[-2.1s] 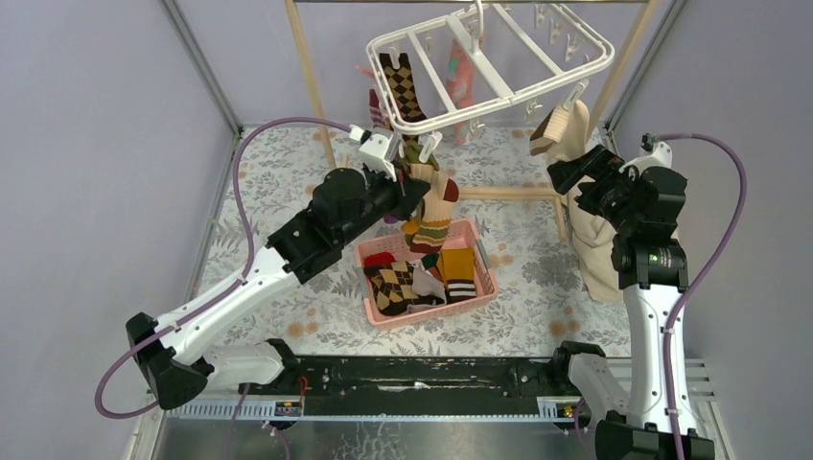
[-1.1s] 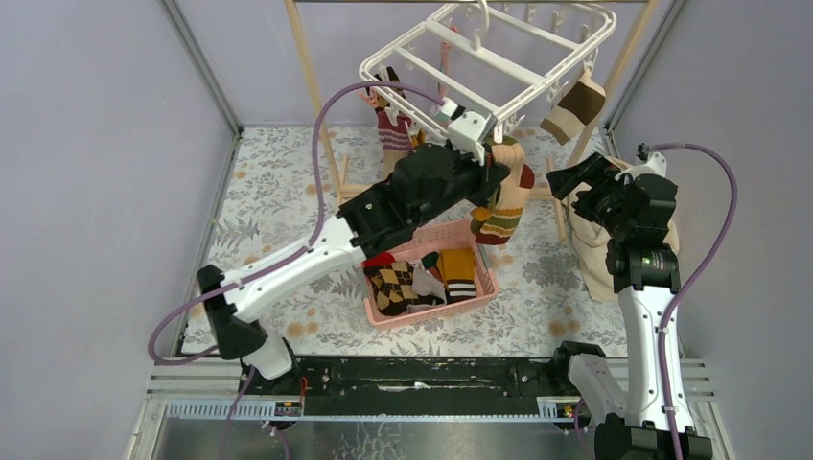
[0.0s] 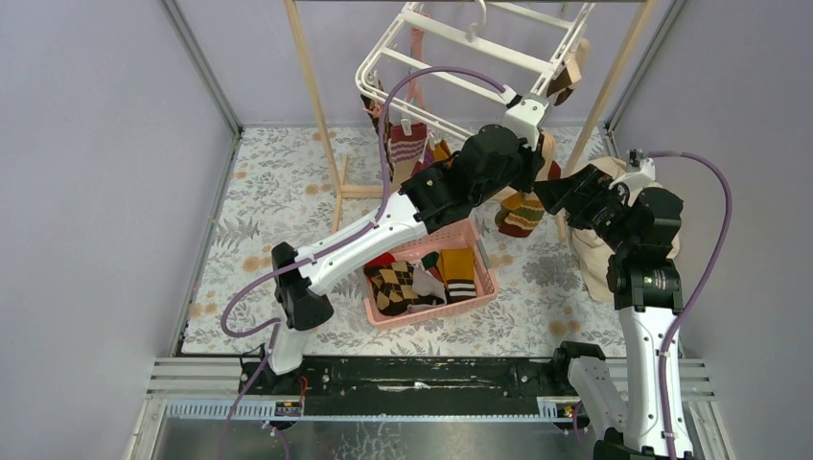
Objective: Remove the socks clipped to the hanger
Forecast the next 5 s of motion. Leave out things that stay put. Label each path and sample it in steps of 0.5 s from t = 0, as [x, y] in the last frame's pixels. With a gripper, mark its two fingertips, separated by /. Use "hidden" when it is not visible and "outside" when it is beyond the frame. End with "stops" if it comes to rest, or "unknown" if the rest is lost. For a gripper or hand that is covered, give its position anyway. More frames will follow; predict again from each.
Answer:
olive striped sock: [473, 175] [461, 175] [450, 175] [444, 175] [438, 175] [431, 175] [465, 169] [511, 161] [545, 154] [544, 153] [514, 176]
purple sock with orange cuff: [441, 177] [429, 171] [417, 166] [411, 165] [404, 162] [396, 156] [418, 162] [449, 170] [476, 179] [490, 184] [477, 177]
beige sock with maroon striped cuff: [406, 160] [403, 157] [398, 153] [389, 150] [382, 147] [378, 143] [395, 153] [419, 167] [440, 177] [454, 179] [445, 177]
beige sock with multicolour stripes: [526, 191] [510, 188] [495, 185] [487, 178] [484, 175] [483, 177] [505, 172] [535, 164] [556, 157] [553, 153] [531, 159]
brown argyle sock: [375, 117] [374, 116] [374, 115] [365, 108] [370, 99] [387, 91] [389, 106] [386, 128] [386, 150] [391, 168] [387, 162]
pink patterned sock: [417, 66] [419, 64] [421, 61] [414, 61] [425, 62] [449, 63] [436, 72] [410, 83] [391, 93] [385, 98] [387, 88]
brown and cream sock: [568, 74] [563, 80] [558, 86] [550, 84] [549, 94] [553, 112] [548, 94] [541, 64] [532, 44] [518, 49] [514, 50]
robot's left gripper: [530, 153]/[537, 156] [504, 154]/[530, 166] [498, 152]/[522, 163] [492, 144]/[515, 154] [483, 160]/[513, 174] [464, 179]/[501, 199] [429, 188]/[466, 207] [399, 193]/[438, 208] [391, 194]/[431, 208] [389, 197]/[428, 210] [391, 202]/[431, 215]
robot's right gripper: [534, 184]/[557, 194] [504, 196]/[522, 202] [485, 195]/[510, 201] [483, 172]/[504, 180] [486, 167]/[486, 167] [489, 168]/[489, 168] [492, 157]/[492, 157] [537, 141]/[537, 141] [553, 126]/[553, 126] [557, 113]/[557, 113] [551, 116]/[557, 121]

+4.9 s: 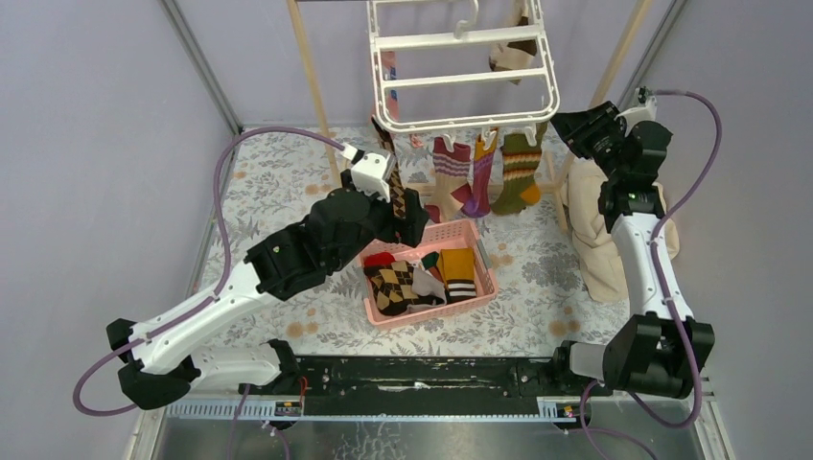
white clip hanger: [461, 52] [457, 53] [465, 54] [467, 56] [470, 57] stops
olive striped sock: [518, 173] [490, 190] [477, 187] [462, 187] [452, 187] [445, 187] [435, 188] [438, 188] [430, 188] [423, 188] [425, 198]
purple sock with orange cuff: [480, 177] [457, 179] [446, 178] [428, 175] [420, 175] [415, 173] [407, 172] [410, 172] [403, 170] [399, 163] [398, 163]
beige sock with maroon striped cuff: [450, 178] [423, 172] [418, 168] [402, 160] [396, 159] [394, 158] [393, 156] [394, 156] [390, 156] [391, 157] [386, 151]
beige sock with multicolour stripes: [533, 159] [519, 167] [512, 187] [491, 194] [483, 193] [479, 194] [473, 194] [475, 192] [465, 189] [461, 186] [458, 196]
brown argyle sock: [391, 165] [366, 145] [374, 138] [364, 120] [369, 116] [369, 109] [372, 109] [371, 108] [370, 108] [370, 108] [377, 102]
pink patterned sock: [389, 89] [382, 82] [401, 74] [406, 65] [420, 61] [425, 61] [429, 61] [425, 61] [423, 59] [429, 66] [438, 64]
brown and cream sock: [514, 51] [521, 51] [558, 70] [546, 70] [560, 87] [563, 97] [552, 97] [560, 94] [559, 101] stops
robot's left gripper: [390, 201]/[430, 213] [397, 206]/[435, 219] [405, 206]/[442, 221] [402, 209]/[437, 223] [385, 200]/[420, 212] [392, 198]/[426, 211] [389, 194]/[424, 207] [388, 196]/[422, 210] [386, 201]/[419, 216] [386, 204]/[419, 218] [395, 214]/[426, 230]
robot's right gripper: [552, 115]/[556, 120] [549, 132]/[557, 137] [532, 158]/[540, 160] [475, 211]/[484, 209] [470, 209]/[480, 206] [453, 213]/[463, 209] [450, 209]/[462, 205] [440, 201]/[459, 193] [425, 203]/[440, 192] [431, 196]/[432, 195] [428, 199]/[428, 199]

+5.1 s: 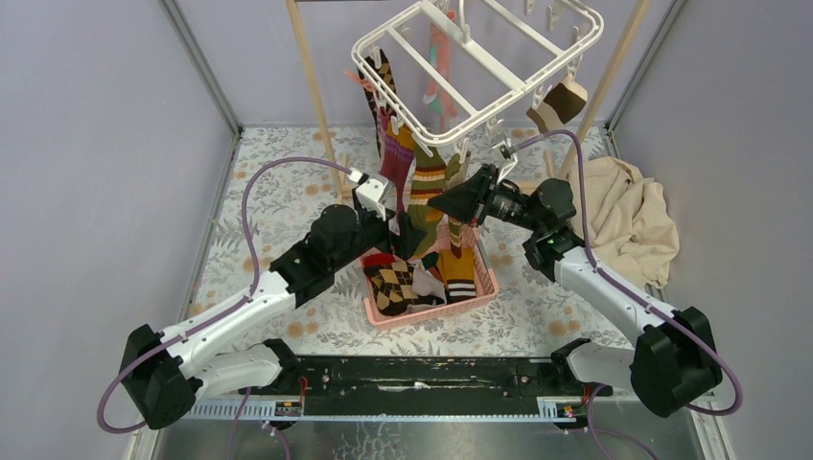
olive striped sock: [426, 200] [424, 202] [413, 199] [401, 187] [396, 181] [399, 183] [402, 187] [406, 190] [409, 191] [410, 213] [411, 239]
purple sock with orange cuff: [398, 163] [403, 161] [408, 170] [415, 175] [419, 177] [419, 176] [419, 175] [421, 175] [428, 175] stops
beige sock with maroon striped cuff: [385, 150] [389, 150] [390, 154] [394, 158] [396, 160] [395, 159] [394, 158] [395, 159] [400, 161] stops
beige sock with multicolour stripes: [457, 197] [459, 194] [469, 200] [473, 200] [475, 199] [474, 197] [473, 195] [475, 194] [478, 197] [482, 197] [486, 197]
brown argyle sock: [379, 102] [374, 102] [368, 109] [366, 115] [367, 117] [367, 116] [367, 115] [367, 116] [365, 120] stops
pink patterned sock: [440, 64] [431, 66] [426, 66] [416, 69] [416, 70] [420, 70] [422, 70] [418, 70] [408, 73] [404, 75] [402, 77]
brown and cream sock: [558, 105] [559, 112] [559, 100] [558, 86] [558, 80] [557, 82] [557, 86] [557, 86] [555, 79] stops
robot's left gripper: [398, 214]/[428, 231] [418, 215]/[428, 222] [411, 203]/[415, 205] [396, 184]/[403, 186] [382, 164]/[390, 166] [390, 172]/[397, 174] [394, 179]/[400, 181] [396, 185]/[401, 187] [396, 192]/[401, 194] [386, 201]/[391, 203] [389, 216]/[393, 218]
robot's right gripper: [429, 199]/[429, 199] [432, 207]/[432, 206] [435, 213]/[440, 204] [452, 184]/[463, 176] [456, 159]/[469, 155] [448, 153]/[466, 151] [439, 151]/[458, 152] [441, 141]/[459, 142] [451, 137]/[456, 137] stops

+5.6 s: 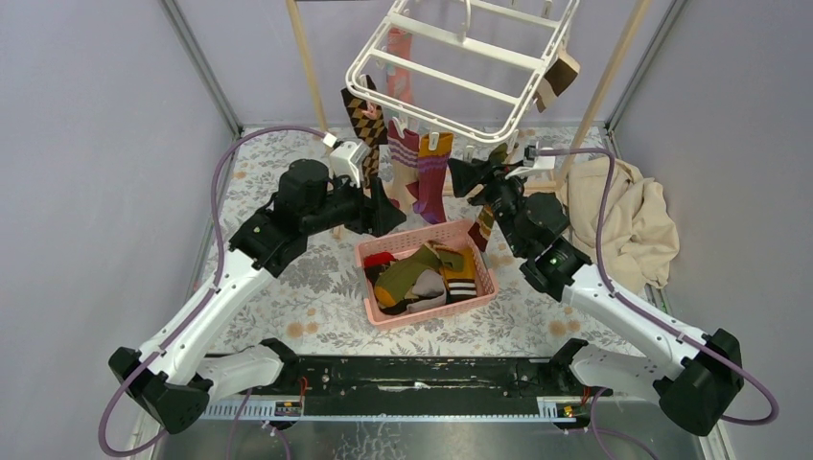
purple sock with orange cuff: [432, 178] [425, 177] [418, 175] [413, 172] [407, 167] [404, 166] [407, 170] [417, 178] [429, 189] [442, 199] [447, 205]
beige sock with maroon striped cuff: [403, 165] [399, 163] [394, 161] [393, 155] [389, 151] [386, 150] [393, 154] [393, 164] [400, 171] [408, 176] [411, 175]
beige sock with multicolour stripes: [490, 197] [486, 191] [480, 184] [473, 187] [471, 187] [468, 186] [475, 187] [492, 193] [503, 189] [509, 183] [500, 183]
brown argyle sock: [366, 126] [365, 122] [365, 117] [370, 113] [372, 108] [371, 106] [371, 110] [365, 124] [365, 137] [369, 147] [377, 147]
pink patterned sock: [399, 79] [405, 76] [411, 74] [424, 69] [431, 68] [431, 68] [426, 70] [416, 81] [409, 86] stops
brown and cream sock: [555, 79] [555, 85] [555, 91] [564, 99] [558, 106] [560, 105] [555, 101] [553, 95] [552, 88] [551, 80] [548, 74]
robot's left gripper: [385, 209]/[407, 216] [385, 205]/[413, 213] [383, 203]/[414, 210] [366, 195]/[400, 201] [360, 196]/[394, 202] [356, 198]/[391, 204] [355, 200]/[390, 206] [370, 173]/[404, 181] [385, 150]/[416, 161] [400, 142]/[429, 153] [413, 147]/[439, 157]
robot's right gripper: [451, 159]/[472, 159] [446, 207]/[468, 204] [421, 213]/[450, 208] [398, 201]/[429, 196] [392, 183]/[426, 181] [393, 190]/[413, 187] [403, 184]/[403, 184] [413, 191]/[413, 191] [422, 212]/[422, 212] [436, 215]/[436, 215] [441, 213]/[441, 213]

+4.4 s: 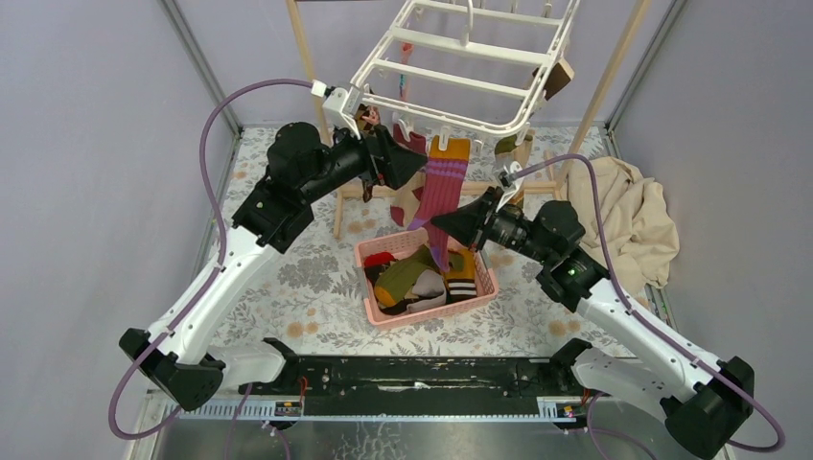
purple sock with orange cuff: [441, 198] [446, 205] [452, 208] [456, 209] [456, 210] [454, 210] [452, 210] [455, 252] [440, 259] [436, 264] [437, 266]
beige sock with maroon striped cuff: [408, 177] [410, 174] [414, 176] [409, 175] [417, 175] [412, 172] [419, 173] [407, 173] [417, 171] [390, 166] [398, 165]
beige sock with multicolour stripes: [511, 183] [499, 183] [506, 185] [500, 187] [508, 188] [499, 188] [508, 188] [495, 187] [495, 185] [472, 194] [481, 192]
brown argyle sock: [367, 147] [380, 147] [365, 142] [366, 143] [365, 143] [367, 142] [361, 142] [366, 137] [372, 136] [366, 126] [367, 125]
pink patterned sock: [404, 89] [406, 84] [404, 87] [406, 88] [400, 86] [403, 86] [400, 84] [407, 82] [417, 81] stops
brown and cream sock: [551, 81] [546, 73] [555, 80] [549, 78] [558, 77] [547, 77] [552, 81] [557, 84] [560, 90] [561, 98] [560, 97]
robot's left gripper: [397, 145]/[426, 155] [411, 147]/[438, 157] [428, 143]/[449, 152] [437, 139]/[454, 145] [445, 138]/[459, 138] [446, 128]/[454, 127] [449, 126]/[454, 125] [450, 124]/[452, 124] [446, 128]/[454, 127] [441, 139]/[454, 138] [444, 156]/[459, 155]
robot's right gripper: [434, 217]/[434, 217] [440, 212]/[440, 212] [445, 221]/[445, 221] [450, 226]/[450, 226] [450, 228]/[450, 228] [450, 229]/[450, 229] [450, 229]/[450, 229] [447, 236]/[447, 236] [436, 248]/[436, 248] [434, 255]/[441, 250] [440, 244]/[456, 235]

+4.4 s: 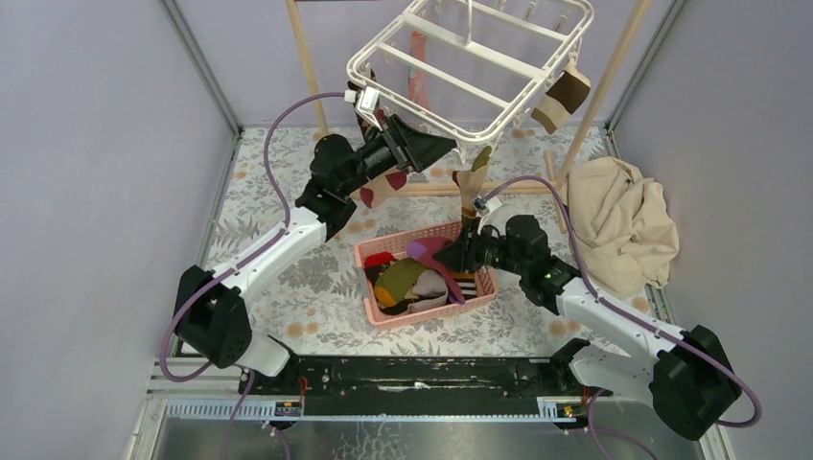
beige sock with maroon striped cuff: [389, 166] [397, 165] [405, 164] [413, 163] [408, 165] [404, 162] [389, 164] [392, 165] [404, 182] [419, 191] [435, 199]
beige sock with multicolour stripes: [471, 194] [480, 192] [488, 189] [496, 187] [497, 181] [494, 184] [483, 185] [489, 182] [508, 191] [521, 187] [534, 181]
pink patterned sock: [418, 79] [414, 80] [410, 80] [405, 81] [410, 83] [411, 80] [415, 79] [415, 80] [418, 86] [409, 91] [401, 96]
brown and cream sock: [561, 98] [560, 97] [558, 96] [556, 95] [560, 85] [561, 91] [568, 91] [569, 101] [555, 96] [552, 87] [550, 77]
robot's left gripper: [441, 137]/[453, 137] [443, 154]/[457, 153] [461, 192]/[479, 197] [438, 226]/[460, 241] [388, 229]/[420, 237] [373, 238]/[404, 244] [364, 245]/[395, 251] [362, 250]/[393, 255] [378, 207]/[413, 213] [381, 209]/[415, 217] [394, 207]/[426, 217]
robot's right gripper: [434, 254]/[439, 251] [439, 246]/[455, 237] [441, 243]/[457, 233] [442, 240]/[459, 230] [429, 225]/[448, 217] [405, 188]/[425, 180] [382, 184]/[396, 176] [386, 182]/[386, 182] [407, 203]/[407, 203] [432, 213]/[432, 213] [443, 211]/[443, 211]

